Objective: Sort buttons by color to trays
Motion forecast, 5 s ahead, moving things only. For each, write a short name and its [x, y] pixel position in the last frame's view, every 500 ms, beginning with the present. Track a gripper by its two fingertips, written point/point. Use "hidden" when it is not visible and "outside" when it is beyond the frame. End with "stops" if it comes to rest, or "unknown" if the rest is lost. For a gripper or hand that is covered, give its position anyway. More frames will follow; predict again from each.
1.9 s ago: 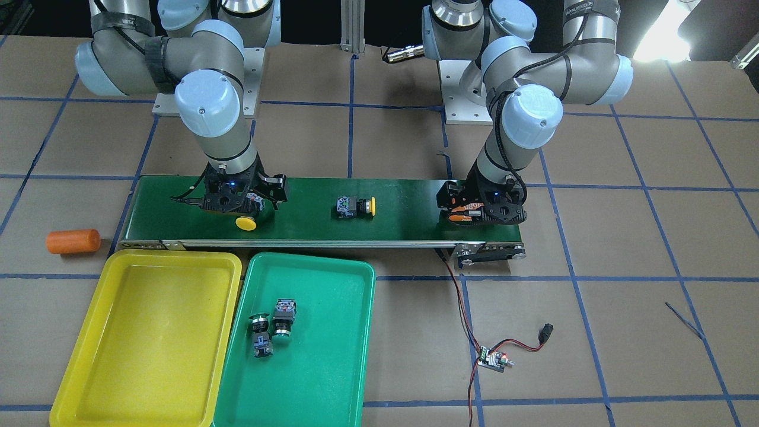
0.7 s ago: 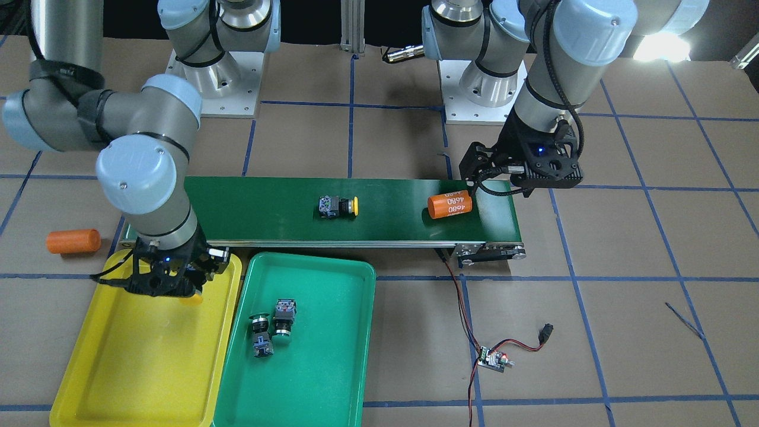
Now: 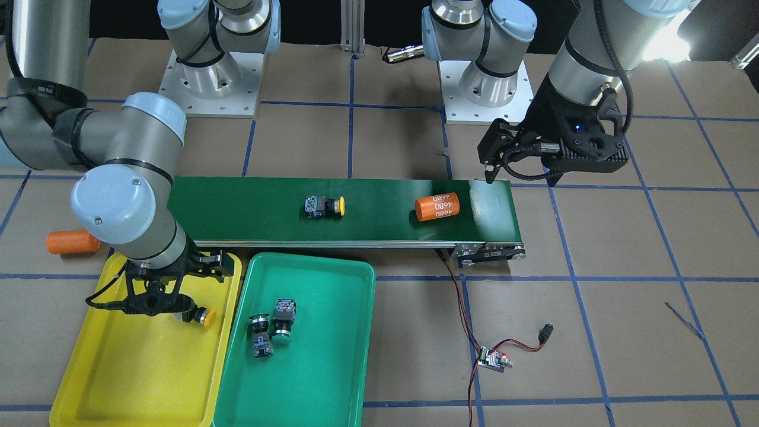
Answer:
yellow push button with black body: [324, 208] [316, 207] [308, 207] [299, 206] [289, 206] [280, 206] [272, 206] [257, 217] [242, 227] [222, 242] [170, 280]
orange cylinder with white numbers: [436, 206] [429, 206] [421, 206] [412, 206] [402, 206] [394, 206] [385, 206] [377, 206] [368, 206] [359, 206] [350, 205]
robot's right gripper: [220, 279]/[170, 281] [218, 217]/[167, 223] [222, 199]/[172, 208] [224, 186]/[181, 208] [222, 183]/[193, 216] [237, 184]/[214, 218] [254, 185]/[235, 218] [259, 192]/[244, 220] [249, 202]/[241, 217] [209, 233]/[197, 249] [166, 262]/[150, 279]

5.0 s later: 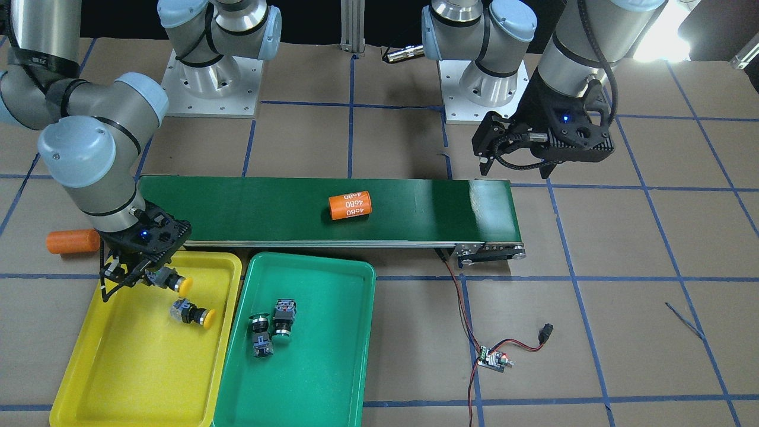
orange cylinder with white numbers: [350, 205] [341, 205] [332, 205] [323, 205] [313, 205] [304, 205] [294, 205] [285, 205] [276, 205] [267, 205] [258, 205]
robot's right gripper: [166, 262]/[150, 279] [177, 249]/[140, 284] [210, 209]/[156, 235] [221, 166]/[158, 173] [218, 135]/[157, 131] [213, 131]/[151, 127] [214, 131]/[151, 129] [214, 129]/[152, 126] [213, 127]/[150, 124] stops

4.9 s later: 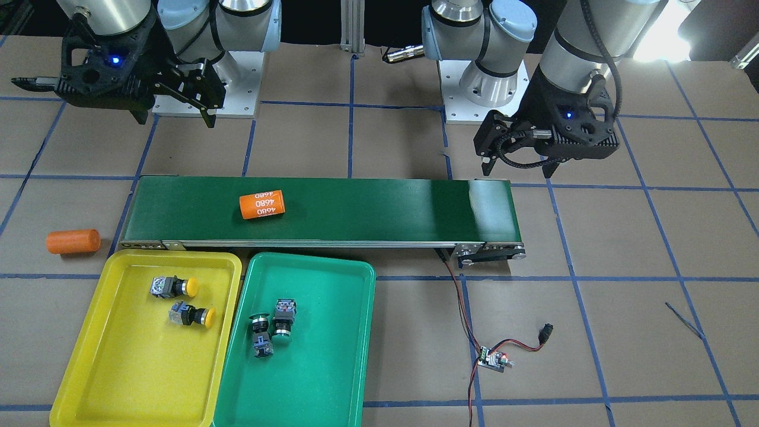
orange cylinder with white numbers: [261, 205] [252, 205] [243, 204] [235, 204] [226, 204] [217, 204] [208, 204] [199, 204] [191, 203] [181, 203] [172, 203]
robot's left gripper: [541, 174]/[486, 172] [541, 174]/[486, 171] [541, 174]/[486, 171] [546, 168]/[490, 166] [552, 154]/[496, 153] stops

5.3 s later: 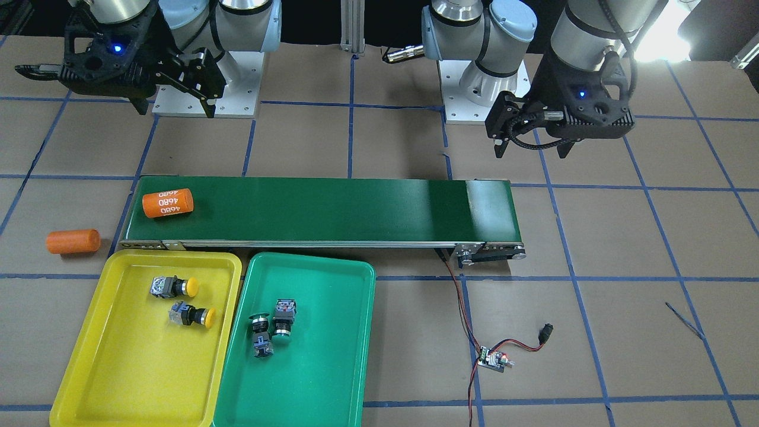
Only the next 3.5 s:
orange cylinder with white numbers: [167, 203] [158, 203] [149, 203] [141, 202] [132, 202] [114, 204] [94, 208] [88, 201]
plain orange cylinder: [74, 242] [74, 242] [74, 242] [74, 242] [74, 242] [69, 249] [63, 258] [63, 259]

